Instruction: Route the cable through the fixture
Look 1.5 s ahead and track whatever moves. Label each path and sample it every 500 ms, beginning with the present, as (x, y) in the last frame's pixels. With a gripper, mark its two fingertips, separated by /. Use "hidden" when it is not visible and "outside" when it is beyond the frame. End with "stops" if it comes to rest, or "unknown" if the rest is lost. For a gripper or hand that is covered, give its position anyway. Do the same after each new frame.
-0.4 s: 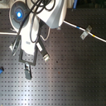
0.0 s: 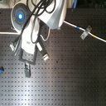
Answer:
white cable: (50, 29) (49, 29) (51, 26) (53, 23)
robot's right gripper: (38, 36)/(38, 34) (33, 33)/(34, 32) (31, 28)/(32, 27) (30, 24)/(30, 23)

